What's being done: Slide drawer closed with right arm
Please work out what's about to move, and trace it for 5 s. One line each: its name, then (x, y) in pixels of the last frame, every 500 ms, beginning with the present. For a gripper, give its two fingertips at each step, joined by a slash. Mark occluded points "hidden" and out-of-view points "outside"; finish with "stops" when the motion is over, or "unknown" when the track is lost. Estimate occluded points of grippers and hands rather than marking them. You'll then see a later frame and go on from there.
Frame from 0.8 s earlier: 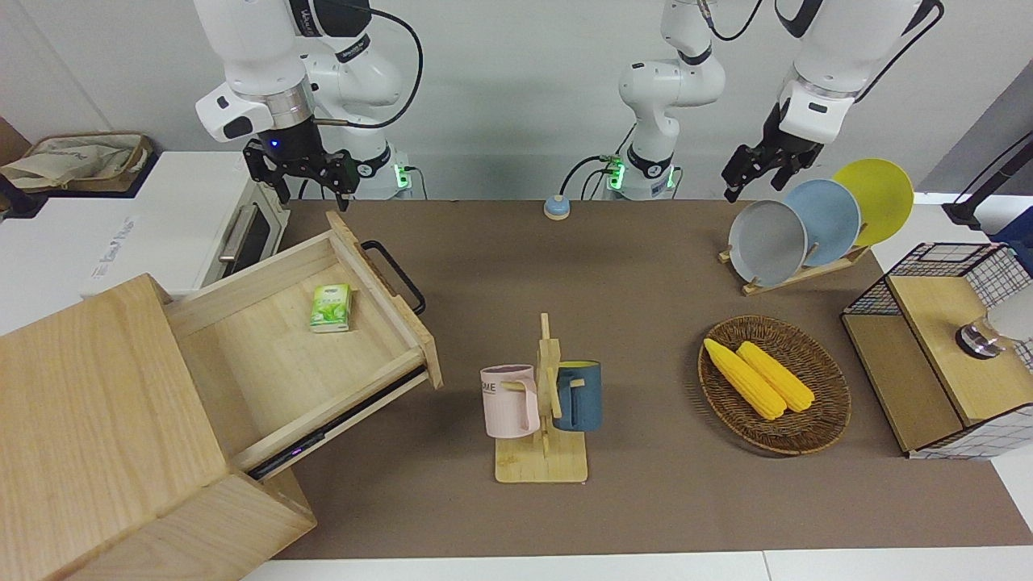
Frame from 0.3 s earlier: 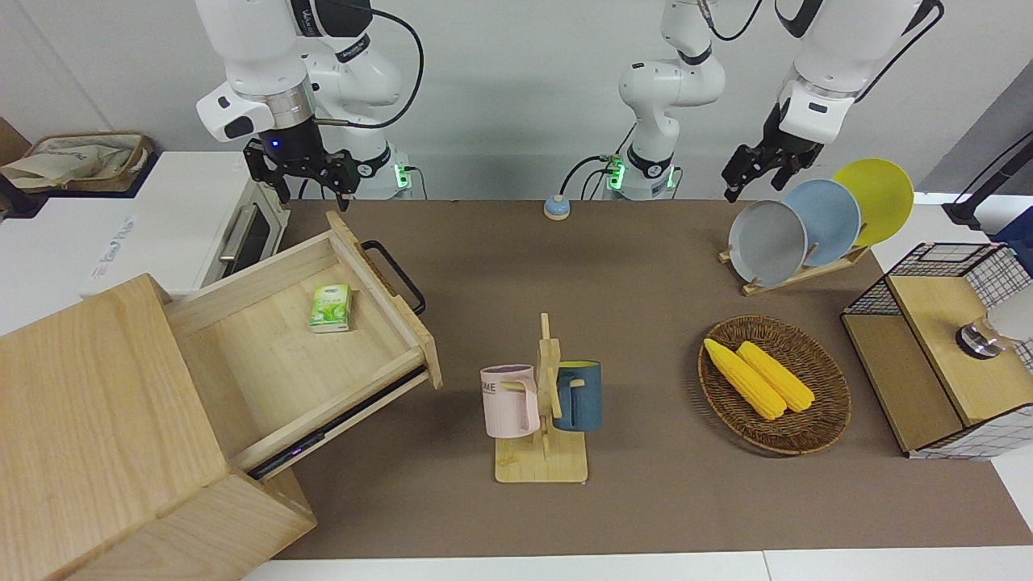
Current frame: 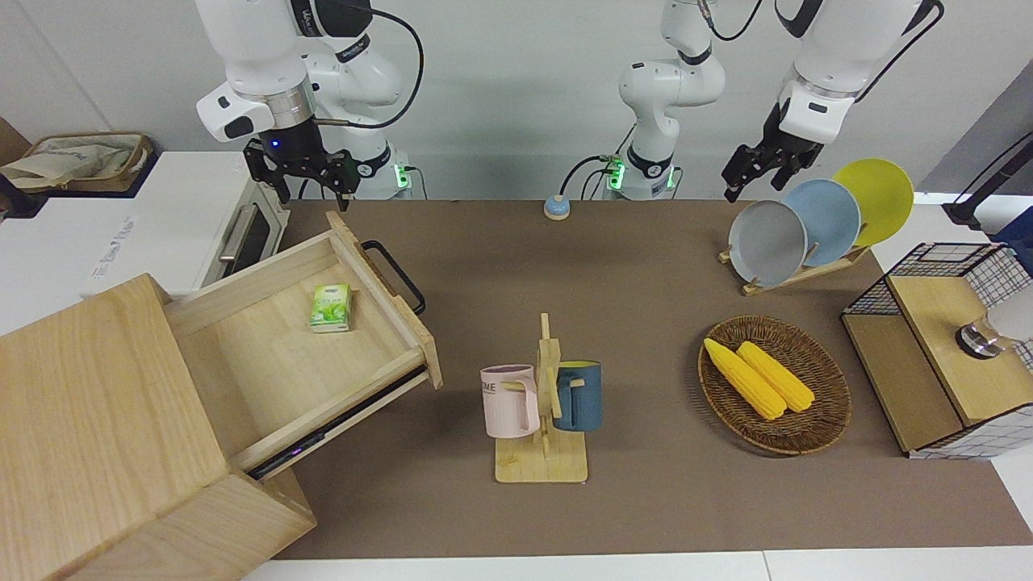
wooden drawer with black handle: (299, 345) (299, 345) (299, 345) (299, 345) (299, 345) (299, 345) (299, 345) (299, 345) (249, 372) (195, 402) (144, 431)
small green box: (331, 308) (331, 308) (331, 308) (331, 308) (331, 308) (331, 308) (331, 308) (331, 308) (281, 334) hidden hidden
robot's right gripper: (290, 201)/(345, 208) (304, 202)/(336, 207) (354, 191)/(355, 191) (401, 186)/(401, 186) (426, 226)/(426, 226) (432, 263)/(432, 263) (428, 289)/(428, 290) (415, 298)/(415, 298) (372, 325)/(373, 325) (319, 348)/(319, 348) (271, 366)/(271, 367)

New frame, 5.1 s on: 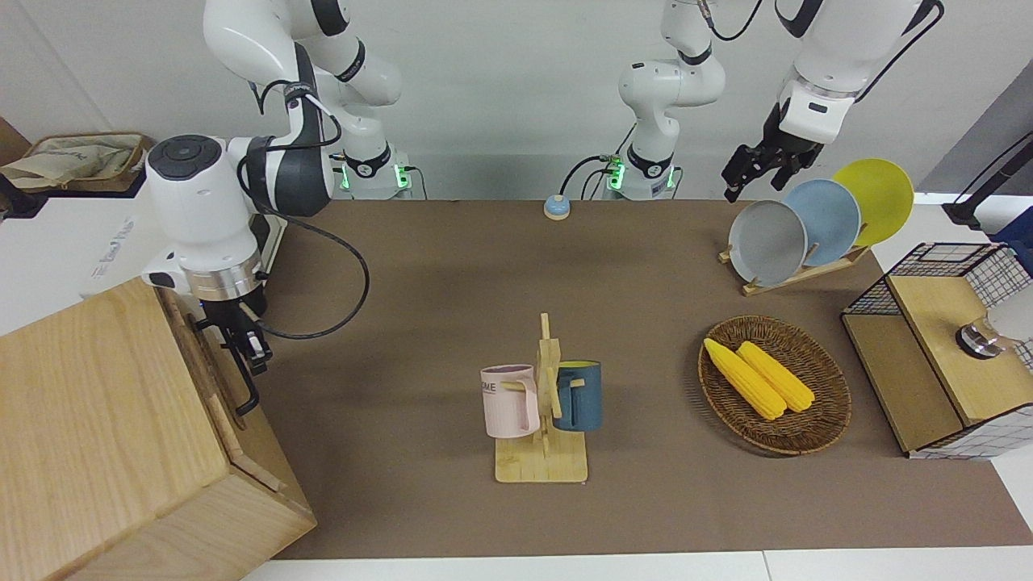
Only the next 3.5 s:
robot's right gripper: (260, 372)/(260, 372) (255, 380)/(255, 380) (260, 372)/(261, 372) (309, 322)/(310, 322) (309, 256)/(331, 263) (305, 209)/(360, 218) (289, 180)/(345, 183) (275, 180)/(332, 181)

